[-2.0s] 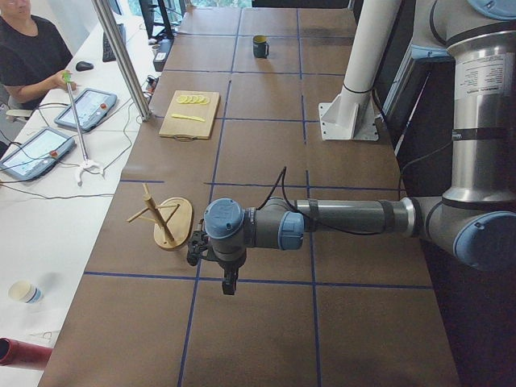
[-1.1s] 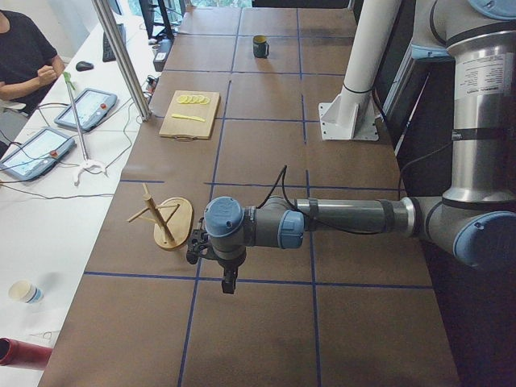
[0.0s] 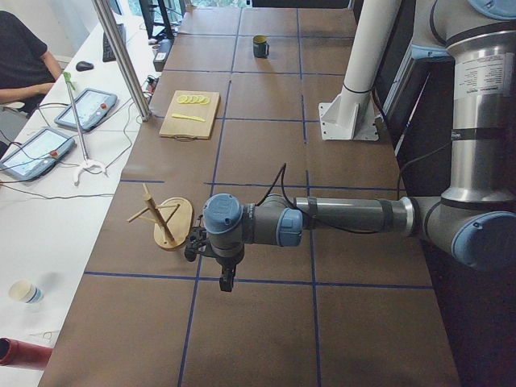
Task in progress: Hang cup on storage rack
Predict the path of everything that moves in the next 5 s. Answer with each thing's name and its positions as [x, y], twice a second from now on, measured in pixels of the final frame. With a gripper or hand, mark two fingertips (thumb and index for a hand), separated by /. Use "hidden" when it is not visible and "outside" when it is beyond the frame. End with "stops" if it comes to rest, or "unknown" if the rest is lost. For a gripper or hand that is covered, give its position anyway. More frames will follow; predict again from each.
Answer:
dark teal cup: [260, 47] [260, 47] [260, 47] [260, 47] [260, 47] [260, 47] [259, 46] [256, 44] [249, 40] [242, 62] [241, 88]
robot's right gripper: [249, 5]/outside [251, 11]/[253, 6] [255, 28]/[257, 22] [258, 35]/[259, 28] [258, 39]/[259, 32] [258, 42]/[260, 35] [259, 42]/[259, 39] [258, 38]/[258, 38] [250, 33]/[250, 33] [244, 56]/[244, 55] [242, 90]/[242, 89]

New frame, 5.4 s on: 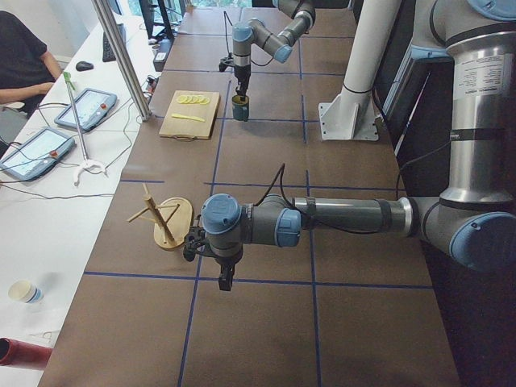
robot's left gripper: [229, 284]/[234, 255] [229, 284]/[234, 255] [229, 284]/[234, 255] [222, 272]/[230, 243] [216, 222]/[227, 197] [213, 174]/[230, 156] [228, 140]/[246, 129] [248, 126]/[265, 119] [250, 123]/[267, 117] [246, 126]/[262, 120] [247, 126]/[262, 120]
robot's right gripper: [244, 100]/[244, 100] [248, 102]/[248, 102] [250, 105]/[252, 101] [242, 93]/[249, 85] [234, 61]/[241, 55] [229, 36]/[233, 31] [235, 22]/[235, 15] [237, 14]/[236, 8] stops

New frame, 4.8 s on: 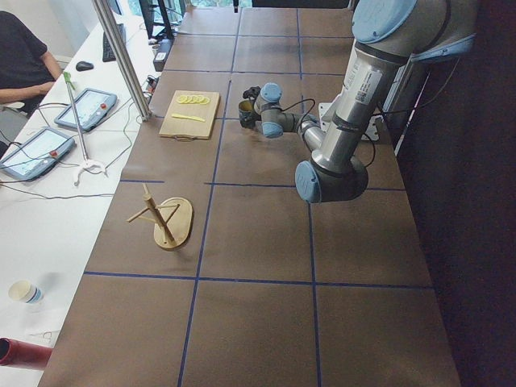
dark teal cup: [247, 114] [247, 113] [244, 110] [233, 102] [223, 93] [208, 98] [190, 107] [167, 122] [145, 137] [136, 148] [139, 156]
robot's left gripper: [246, 127]/[261, 120] [248, 127]/[261, 120] [252, 122]/[255, 120] [246, 109]/[249, 107] [236, 102]/[238, 98] [223, 101]/[223, 96] [209, 106]/[207, 101] [188, 109]/[185, 104] [153, 123]/[150, 119] [148, 137]/[144, 134] [148, 143]/[144, 140]
robot's right gripper: [237, 13]/[236, 7] [236, 13]/[235, 7] [236, 13]/[235, 7] [236, 10]/[235, 4] [248, 4]/outside [257, 2]/outside [257, 1]/outside stops

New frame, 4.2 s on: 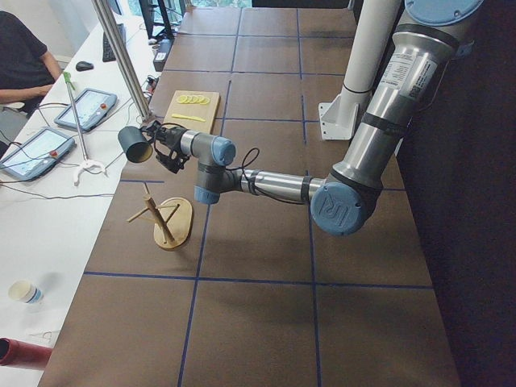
dark teal cup: [135, 144] [137, 152] [140, 159] [142, 167] [149, 175] [155, 184] [158, 190] [155, 191] [151, 192] stops
hand on the left: [52, 85]/[53, 88] [53, 84]/[54, 87] [53, 84]/[54, 86] [54, 83]/[55, 86] [53, 84]/[54, 87] [52, 85]/[53, 88] [50, 78]/[50, 80] [44, 56]/[44, 54] [38, 34]/[38, 29] [32, 21]/[32, 15] [22, 34]/[26, 36]
hand on the right: [55, 80]/[56, 83] [55, 80]/[57, 83] [55, 79]/[57, 83] [56, 79]/[57, 82] [55, 79]/[57, 83] [55, 80]/[57, 83] [53, 81]/[55, 84] [47, 83]/[51, 88] [42, 85]/[46, 92] [33, 80]/[37, 87] [15, 52]/[12, 56]
robot's left gripper: [148, 133]/[145, 129] [147, 139]/[144, 136] [150, 147]/[147, 145] [155, 154]/[151, 152] [165, 165]/[162, 163] [170, 173]/[166, 171] [172, 178]/[168, 177] [178, 181]/[165, 175] [181, 177]/[165, 170] [195, 167]/[179, 159] [185, 163]/[165, 146]

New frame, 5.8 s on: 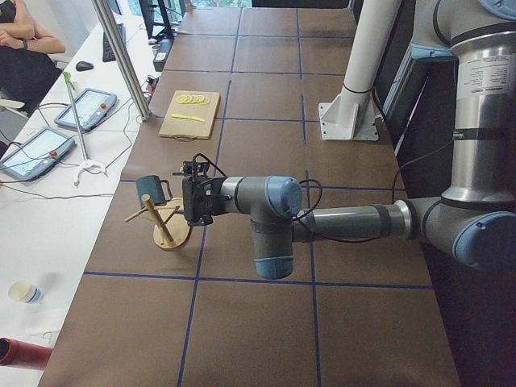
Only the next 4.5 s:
hand on the left: [17, 40]/[23, 45] [17, 44]/[23, 49] [27, 48]/[34, 54] [44, 52]/[52, 59] [50, 72]/[55, 77] [49, 88]/[51, 90] stops
hand on the right: [6, 39]/[1, 42] [6, 40]/[1, 44] [17, 54]/[14, 60] [37, 76]/[36, 84] [51, 81]/[52, 87] [56, 78]/[58, 81] stops
robot's left gripper: [177, 210]/[174, 175] [169, 237]/[174, 204] [177, 274]/[186, 244] [209, 301]/[217, 271] [225, 289]/[231, 260] [227, 288]/[232, 258] stops

